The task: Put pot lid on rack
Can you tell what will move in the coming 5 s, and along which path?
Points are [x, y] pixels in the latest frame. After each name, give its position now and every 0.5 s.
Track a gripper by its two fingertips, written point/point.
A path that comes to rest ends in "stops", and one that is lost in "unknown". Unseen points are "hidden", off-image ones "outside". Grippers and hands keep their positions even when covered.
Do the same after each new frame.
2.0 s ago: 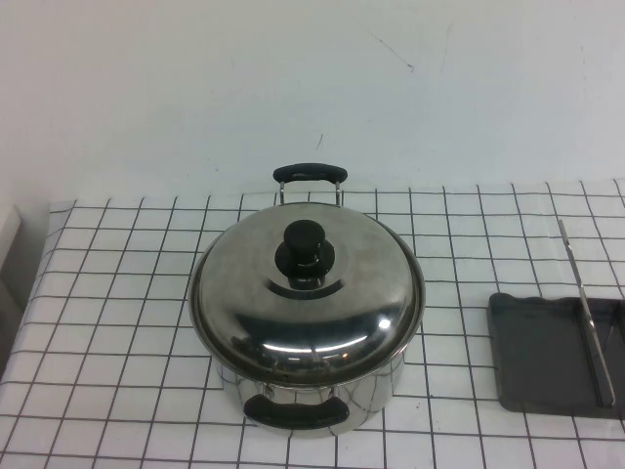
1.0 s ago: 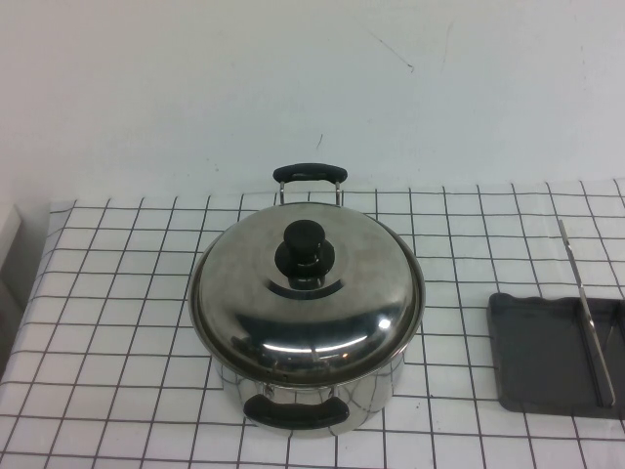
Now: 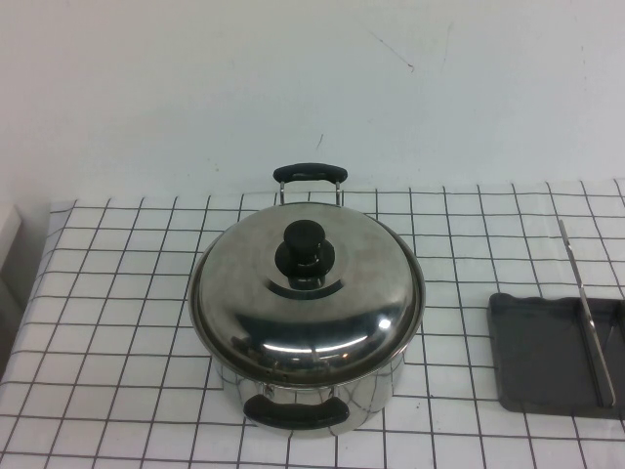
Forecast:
steel pot lid with black knob: [306, 290] [306, 290] [306, 290] [306, 290] [306, 290] [337, 252] [372, 223] [378, 242] [387, 245] [400, 261] [402, 264]
robot's left gripper: outside outside [168, 191]/[175, 193] [293, 205]/[354, 236] [318, 217]/[358, 235] [325, 127]/[359, 145] [335, 122]/[363, 124] [348, 138]/[377, 145] [354, 144]/[382, 151] [367, 168]/[389, 169] [367, 174]/[388, 174]
robot's right gripper: outside outside outside outside outside outside outside outside outside [590, 249]/[612, 248] [462, 216]/[478, 226]

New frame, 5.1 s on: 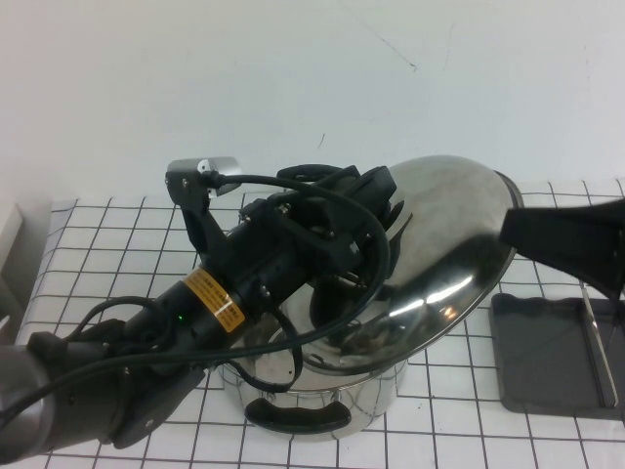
steel pot lid with black knob: [402, 264] [400, 245] [473, 198] [545, 150] [602, 199] [600, 212] [616, 223] [600, 244] [605, 266] [615, 280] [612, 278]
robot's left gripper: [367, 175]/[389, 174] [366, 171]/[386, 170] [363, 175]/[399, 176] [345, 162]/[358, 169] [341, 270]/[341, 271] [341, 296]/[341, 296] [341, 296]/[341, 297] [340, 303]/[340, 303] [337, 316]/[338, 316] [310, 301]/[310, 301] [177, 312]/[177, 313]
robot's right gripper: [453, 203]/[467, 216] [401, 182]/[409, 190] [402, 180]/[403, 180] [486, 144]/[487, 143] [526, 186]/[529, 185] [521, 191]/[524, 190] [542, 197]/[544, 196] [518, 202]/[523, 201] [518, 213]/[540, 206] [586, 192]/[613, 180] outside

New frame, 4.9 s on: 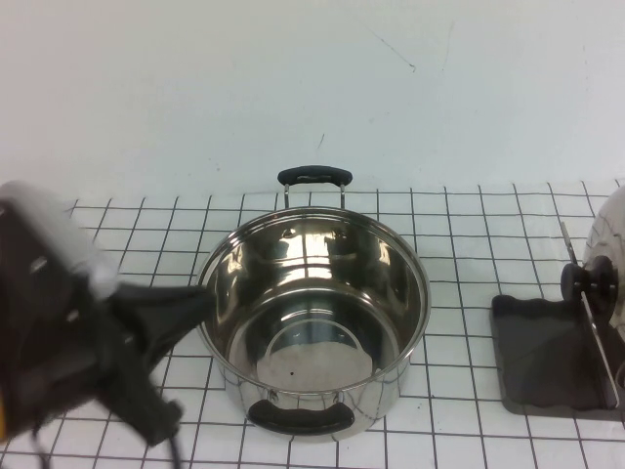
robot's left gripper: [217, 299]/[217, 299] [68, 401]/[68, 401] [94, 454]/[94, 454] [98, 467]/[98, 467] [98, 467]/[98, 467] [98, 467]/[98, 467] [98, 467]/[98, 467] [98, 467]/[98, 467] [98, 467]/[98, 467] [94, 463]/[94, 463] outside

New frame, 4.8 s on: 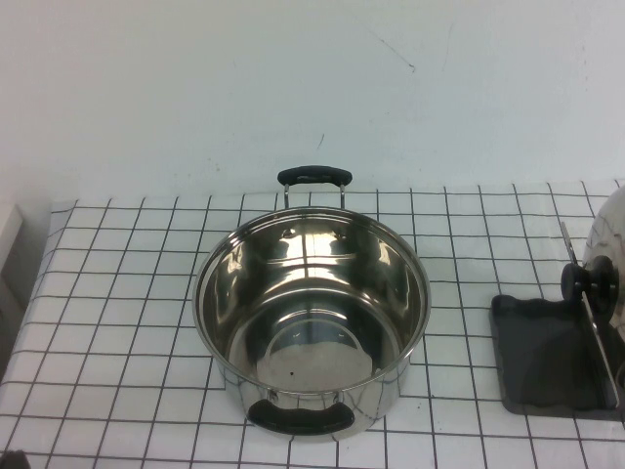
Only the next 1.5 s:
robot's left gripper: [16, 453]/[16, 453] outside outside outside

